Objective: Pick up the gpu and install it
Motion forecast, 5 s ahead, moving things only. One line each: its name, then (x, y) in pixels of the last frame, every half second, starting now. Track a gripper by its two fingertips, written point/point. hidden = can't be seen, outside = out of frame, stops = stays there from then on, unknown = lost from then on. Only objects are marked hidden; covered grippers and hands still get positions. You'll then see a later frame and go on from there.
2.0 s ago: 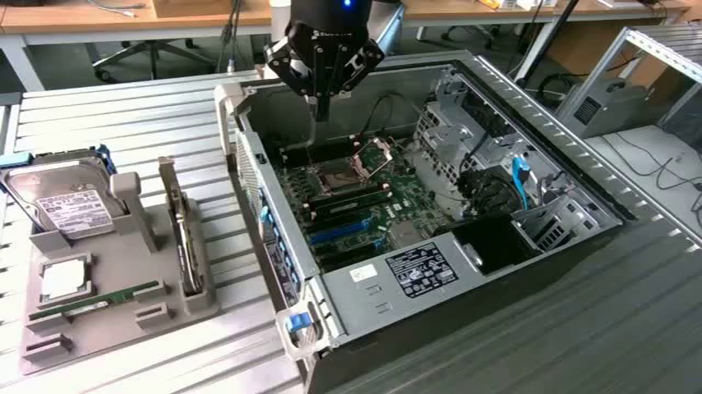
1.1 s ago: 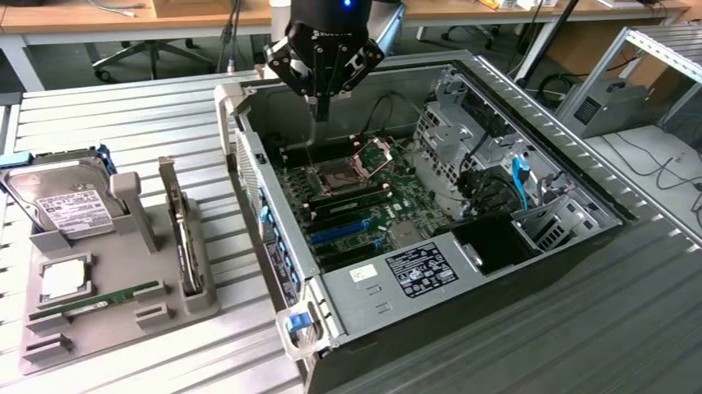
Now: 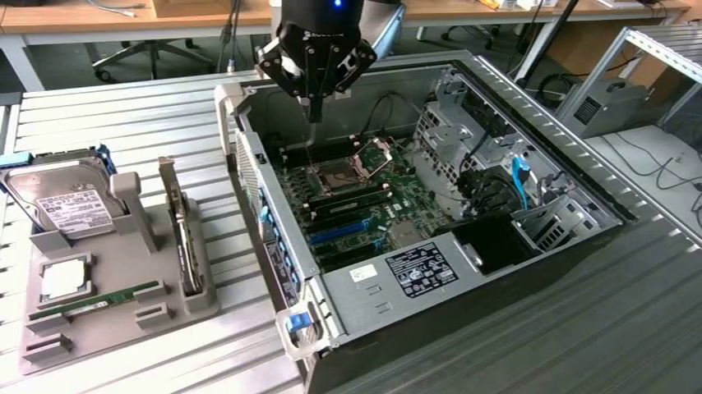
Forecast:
gripper: (314, 115)/(313, 115) (305, 116)/(304, 116) (292, 119)/(292, 119) (285, 120)/(285, 120) (280, 121)/(279, 121) (274, 122)/(273, 122) (269, 123)/(268, 123) (264, 124)/(263, 124) (258, 125)/(258, 125) (249, 127)/(248, 127) (244, 127)/(244, 128)

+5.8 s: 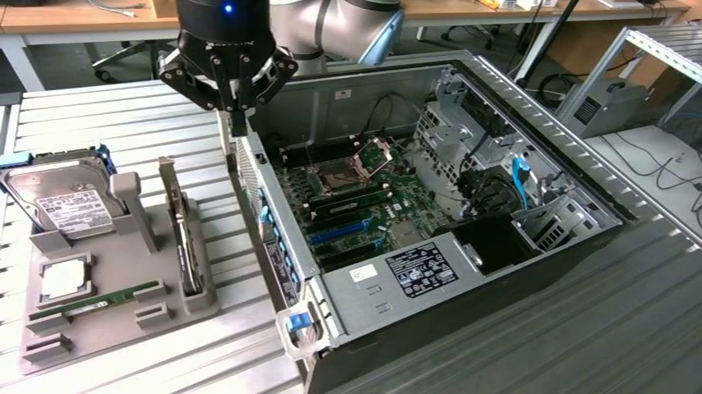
gripper: (239, 128)/(238, 129) (231, 130)/(231, 130) (222, 132)/(221, 132) (212, 134)/(211, 134) (205, 135)/(204, 135) (199, 137)/(198, 137) (188, 139)/(187, 139) (177, 142)/(176, 142) (167, 145)/(166, 145) stops

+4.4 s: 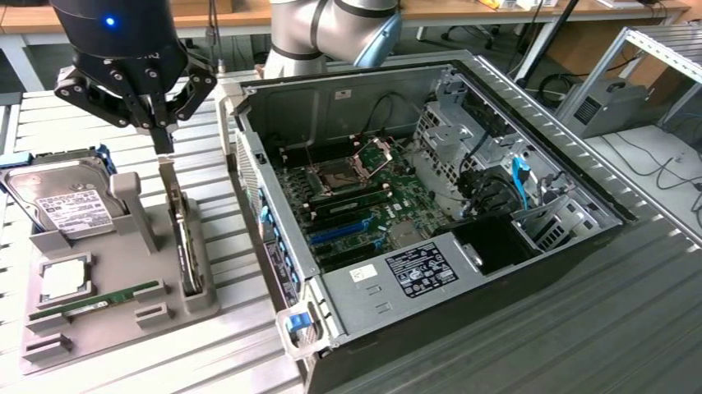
gripper: (166, 145)/(165, 145) (165, 145)/(164, 145) (162, 146)/(161, 146) (160, 147)/(160, 147) (156, 147)/(156, 147) (156, 150)/(155, 150) (157, 156)/(156, 156) (157, 162)/(156, 162) (156, 166)/(156, 166) (155, 170)/(155, 170) (150, 171)/(150, 171)

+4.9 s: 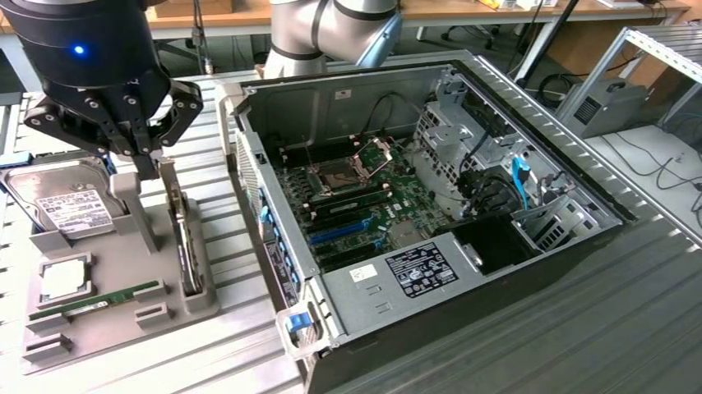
gripper: (151, 171)/(150, 171) (150, 171)/(150, 171) (150, 171)/(150, 171) (153, 171)/(147, 172) (164, 169)/(135, 173) (168, 168)/(131, 174) (168, 168)/(131, 174) (171, 167)/(127, 174) (172, 169)/(128, 176) (174, 173)/(130, 180) (175, 178)/(132, 185)

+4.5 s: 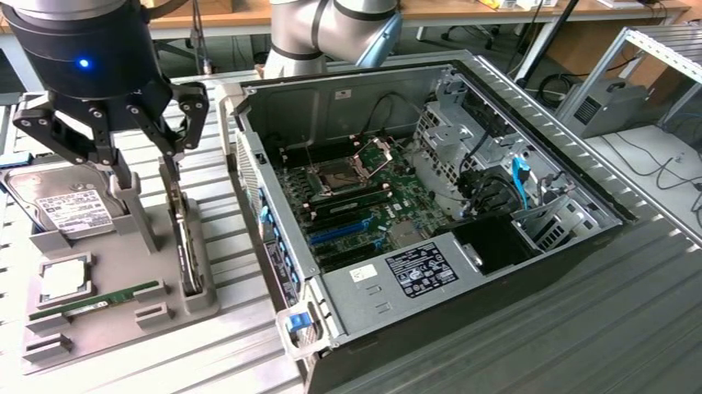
gripper: (174, 173)/(130, 180) (175, 178)/(132, 185) (176, 182)/(134, 189) (178, 187)/(136, 194) (179, 189)/(138, 196) (179, 189)/(138, 197) (180, 193)/(139, 200) (181, 196)/(141, 204) (182, 201)/(143, 208) (184, 205)/(145, 212) (185, 207)/(147, 215)

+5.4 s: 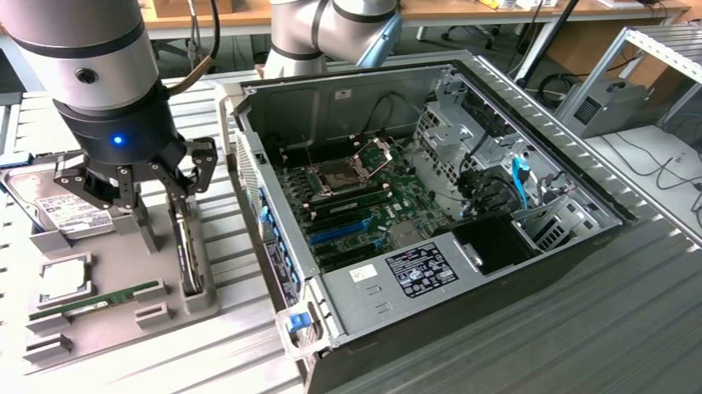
gripper: (185, 210)/(147, 217) (186, 210)/(147, 217) (188, 209)/(150, 216) (190, 209)/(152, 216) (191, 213)/(154, 220) (193, 218)/(156, 225) (195, 224)/(159, 231) (196, 227)/(161, 234) (197, 230)/(162, 237) (198, 234)/(164, 241) (199, 237)/(165, 244)

